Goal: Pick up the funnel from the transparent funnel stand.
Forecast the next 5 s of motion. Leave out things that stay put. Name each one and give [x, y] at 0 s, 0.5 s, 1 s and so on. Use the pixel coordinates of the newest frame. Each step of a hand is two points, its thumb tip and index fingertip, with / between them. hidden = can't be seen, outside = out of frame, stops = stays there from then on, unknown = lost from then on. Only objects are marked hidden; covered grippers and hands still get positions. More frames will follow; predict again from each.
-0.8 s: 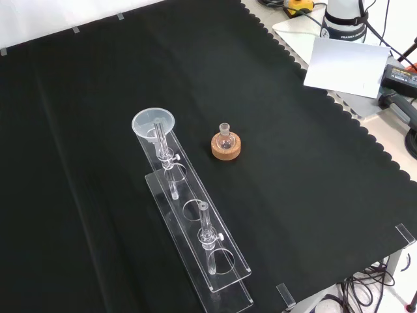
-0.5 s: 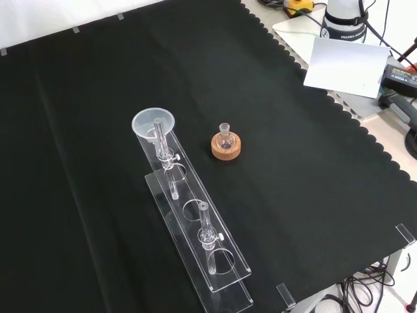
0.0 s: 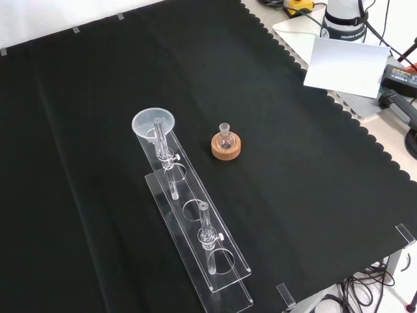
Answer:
white five-fingered robot hand: outside outside [199, 10]/[140, 0] [198, 31]/[137, 22] [196, 65]/[133, 59] [195, 95]/[129, 92] [194, 107]/[127, 107] [193, 120]/[126, 121] [192, 129]/[124, 132] [188, 133]/[121, 138] [186, 134]/[126, 138]

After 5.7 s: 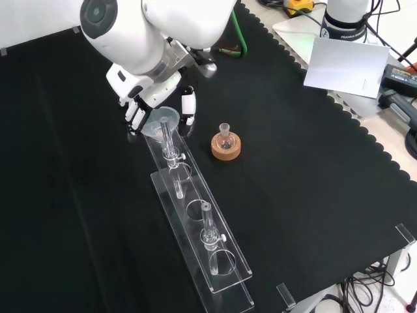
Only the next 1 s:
translucent plastic funnel: [161, 128] [162, 110] [167, 81]
white five-fingered robot hand: [184, 136]/[132, 140] [182, 123]/[131, 117] [188, 97]/[136, 85]

